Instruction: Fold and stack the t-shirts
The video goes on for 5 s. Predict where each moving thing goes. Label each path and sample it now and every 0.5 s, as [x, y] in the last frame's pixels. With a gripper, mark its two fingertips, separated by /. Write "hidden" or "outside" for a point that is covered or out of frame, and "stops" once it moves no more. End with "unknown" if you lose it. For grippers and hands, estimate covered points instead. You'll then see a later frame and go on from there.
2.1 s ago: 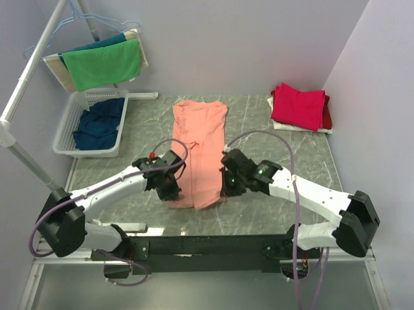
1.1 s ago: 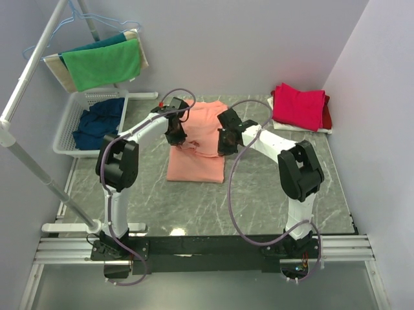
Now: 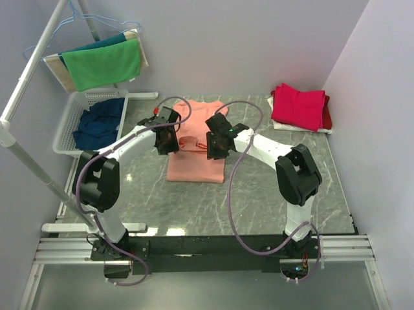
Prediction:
salmon pink t-shirt: [197, 142] [197, 142] [197, 142] [197, 142] [197, 142] [197, 142] [197, 142] [194, 153] [191, 164] [190, 163] [190, 151]
robot's left gripper: [168, 153]/[175, 152] [174, 161]/[180, 160] [167, 178]/[174, 177] [166, 172]/[177, 169] [162, 183]/[173, 179] [169, 178]/[173, 177] [174, 177]/[174, 177] [167, 191]/[167, 191] [165, 203]/[165, 203] [165, 194]/[165, 194] [166, 170]/[166, 170]
robot's right gripper: [209, 158]/[214, 158] [198, 152]/[203, 152] [205, 133]/[210, 134] [223, 153]/[234, 154] [218, 172]/[229, 174] [214, 176]/[224, 178] [216, 182]/[216, 182] [218, 190]/[218, 190] [219, 202]/[219, 202] [219, 191]/[219, 191] [218, 158]/[218, 158]

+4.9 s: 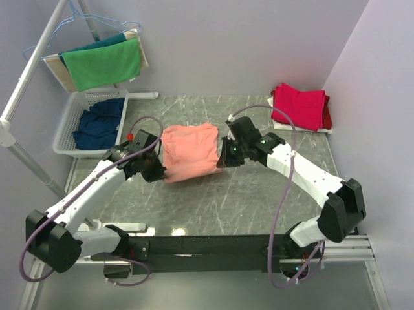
salmon pink t-shirt: [190, 152] [191, 150] [190, 147] [189, 141] [189, 141] [189, 142] [187, 145] stops
robot's left gripper: [165, 176]/[165, 176] [163, 150]/[163, 150] [164, 138]/[164, 138] [158, 133]/[171, 126] [152, 120]/[166, 112] [172, 148]/[184, 143] [169, 157]/[181, 153] [165, 157]/[179, 153] [165, 158]/[180, 153] [168, 174]/[181, 168] [165, 163]/[180, 156]
robot's right gripper: [219, 165]/[219, 165] [214, 146]/[214, 146] [209, 133]/[209, 133] [210, 129]/[214, 131] [218, 114]/[223, 116] [206, 139]/[211, 140] [209, 156]/[209, 156] [210, 157]/[210, 157] [199, 156]/[200, 156] [196, 163]/[197, 164] [196, 164]/[197, 164]

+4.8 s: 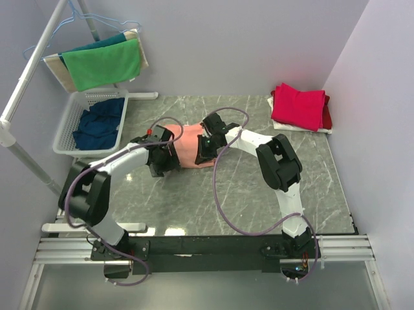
salmon pink t-shirt: [186, 147] [186, 147] [186, 147] [186, 147] [186, 147] [186, 147] [184, 147] [203, 137] [222, 126] [246, 113] [273, 99]
robot's left gripper: [164, 175]/[178, 169] [166, 165]/[180, 159] [163, 171]/[177, 166] [157, 160]/[174, 155] [150, 151]/[168, 144] [137, 146]/[155, 137] [134, 146]/[151, 137] [130, 145]/[148, 137] [127, 146]/[145, 138] [129, 148]/[147, 140] [133, 148]/[151, 140]
robot's right gripper: [196, 164]/[197, 164] [196, 164]/[197, 164] [197, 164]/[197, 164] [198, 158]/[205, 159] [212, 140]/[225, 142] [205, 144]/[216, 146] [198, 145]/[202, 147] [200, 149]/[200, 149] [216, 125]/[216, 125] [259, 105]/[259, 105] [286, 93]/[286, 93]

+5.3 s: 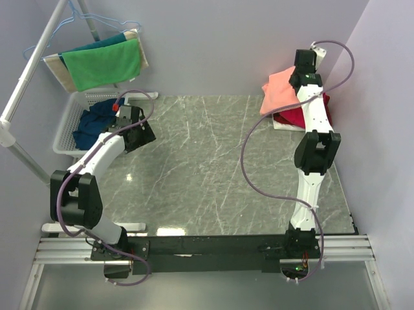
salmon pink t-shirt: [285, 90] [291, 83] [289, 80] [280, 84] [288, 90] [298, 94] [303, 100] [305, 104] stops
robot's left gripper: [136, 148]/[152, 140] [136, 148]/[152, 139] [137, 148]/[153, 139] [136, 148]/[153, 140] [136, 148]/[153, 140] [136, 148]/[153, 140] [136, 149]/[153, 140] [138, 146]/[155, 138] [138, 146]/[155, 138] [136, 145]/[156, 136] [144, 143]/[164, 136]
robot's right gripper: [300, 82]/[300, 82] [313, 75]/[313, 75] [295, 66]/[295, 66] [290, 71]/[290, 71] [303, 81]/[303, 81] [316, 86]/[316, 86] [323, 103]/[323, 103] [321, 103]/[330, 111] [299, 94]/[310, 102] [277, 104]/[289, 110] [240, 127]/[255, 130]

